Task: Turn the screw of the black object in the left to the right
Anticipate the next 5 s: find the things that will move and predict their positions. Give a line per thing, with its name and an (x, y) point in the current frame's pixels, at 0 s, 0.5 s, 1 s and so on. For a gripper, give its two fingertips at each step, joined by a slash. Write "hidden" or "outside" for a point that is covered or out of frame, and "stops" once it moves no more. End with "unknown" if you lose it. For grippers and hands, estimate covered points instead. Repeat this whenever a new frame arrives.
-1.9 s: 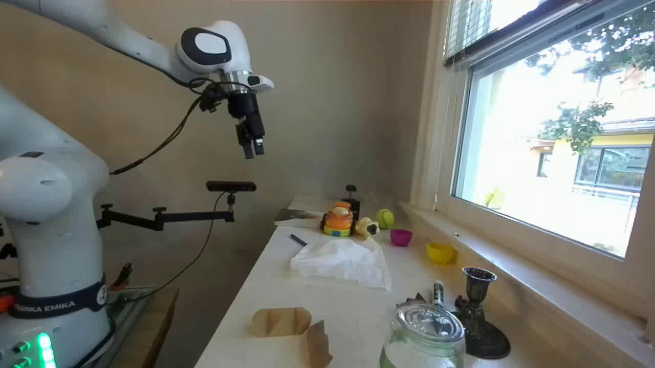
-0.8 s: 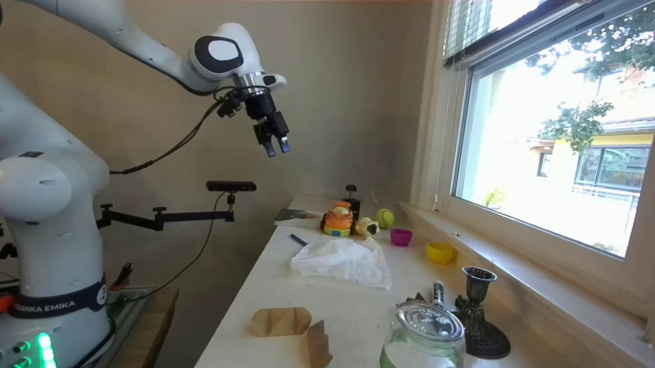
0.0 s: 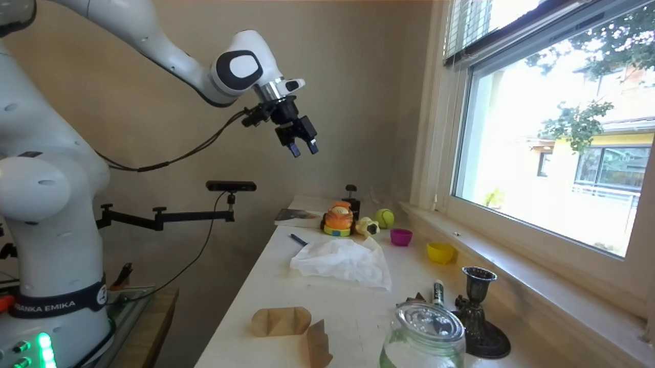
gripper: (314, 153)/(298, 156) (320, 157)/(304, 160) (330, 173)/(317, 172) (337, 179)/(326, 173) (345, 179)/(332, 172) (353, 181)/(339, 175) (355, 185)/(339, 179) (357, 187)/(340, 181) (358, 190)/(346, 186) stops

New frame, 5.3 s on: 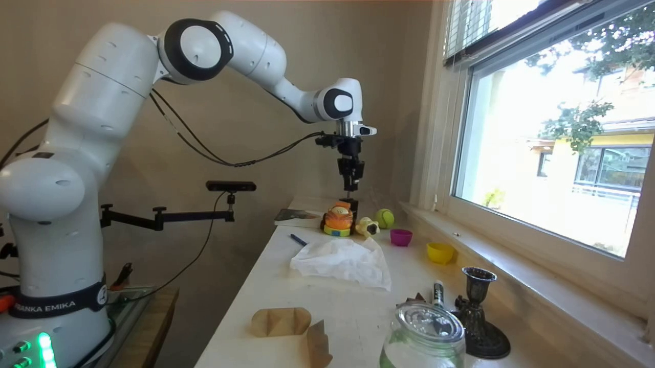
gripper: (353, 190)/(346, 187) (349, 190)/(346, 187) (347, 190)/(346, 187) (343, 195)/(342, 191) (343, 192)/(338, 188) (348, 188)/(334, 185) (353, 188)/(332, 185) (352, 189)/(336, 187) (349, 190)/(339, 189) (345, 189)/(338, 188) (334, 189)/(330, 188)

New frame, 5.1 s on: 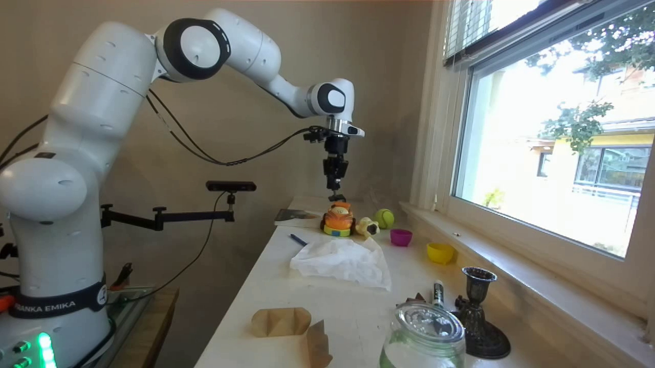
gripper: (333, 189)/(329, 188) (330, 190)/(327, 189) (335, 191)/(333, 190) (337, 192)/(335, 190) (344, 197)/(341, 195) (344, 191)/(338, 188) (354, 184)/(338, 182) (362, 184)/(340, 182) (360, 187)/(336, 184) (358, 190)/(335, 187) (351, 192)/(342, 191)

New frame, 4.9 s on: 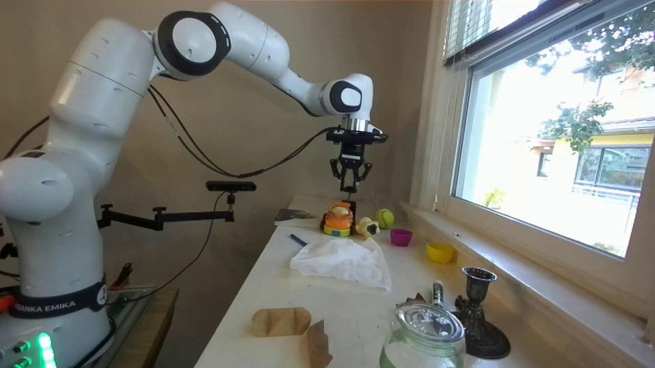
gripper: (352, 192)/(341, 190) (350, 192)/(342, 191) (347, 192)/(341, 190) (342, 192)/(341, 191) (341, 191)/(340, 191) (341, 191)/(340, 191) (340, 181)/(338, 178) (341, 154)/(338, 151) (334, 152)/(333, 151) (329, 152)/(326, 152) (327, 164)/(326, 163)

